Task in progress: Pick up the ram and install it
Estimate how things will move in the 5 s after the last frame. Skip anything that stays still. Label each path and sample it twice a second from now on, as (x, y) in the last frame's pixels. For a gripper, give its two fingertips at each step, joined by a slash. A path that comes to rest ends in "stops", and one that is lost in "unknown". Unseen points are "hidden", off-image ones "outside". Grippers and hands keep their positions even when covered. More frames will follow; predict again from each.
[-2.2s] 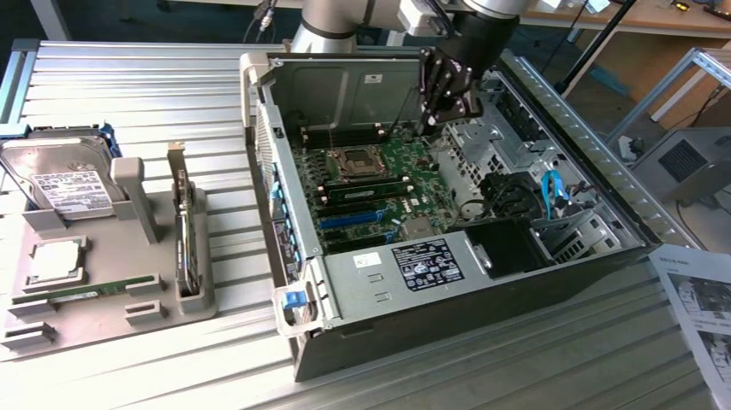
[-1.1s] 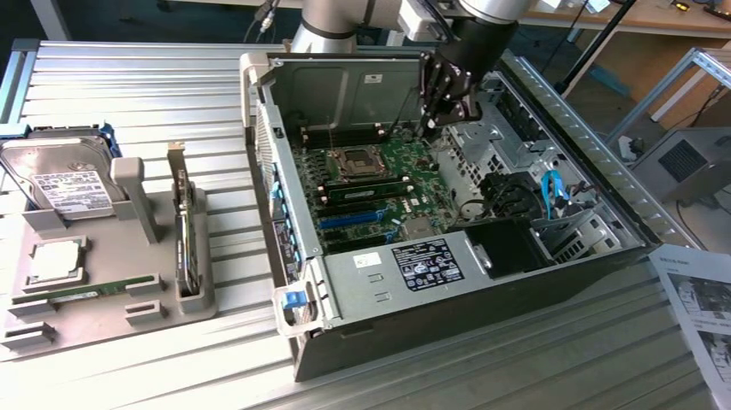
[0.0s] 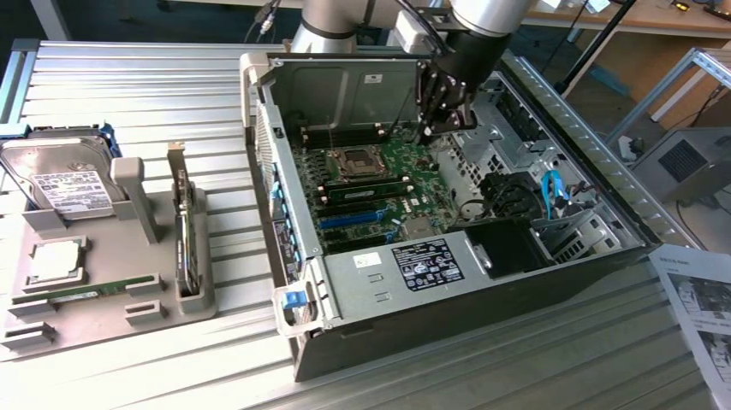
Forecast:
gripper: (421, 140)/(422, 140) (420, 143)/(420, 143) (419, 147)/(419, 147) (417, 150)/(417, 150) (416, 153)/(416, 154) (414, 156)/(415, 156) (413, 159)/(413, 159) (412, 162)/(412, 162) (411, 164)/(411, 164) (410, 167)/(410, 167) (408, 170)/(409, 171)

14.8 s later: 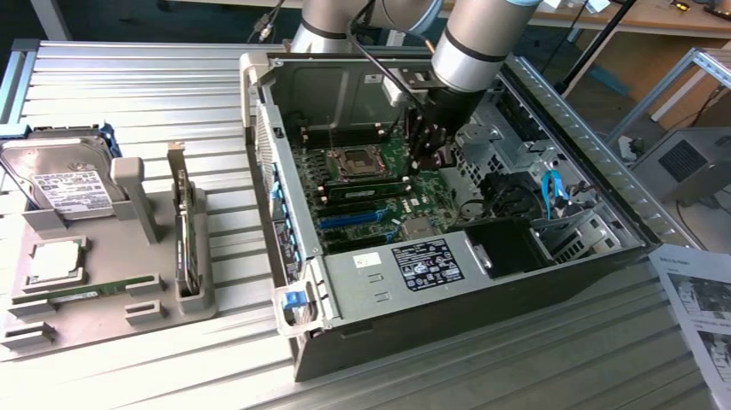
gripper: (410, 171)/(410, 172) (408, 172)/(408, 172) (397, 173)/(397, 174) (389, 174)/(389, 175) (380, 175)/(380, 176) (374, 176)/(374, 177) (368, 177)/(368, 177) (364, 178)/(364, 178) stops

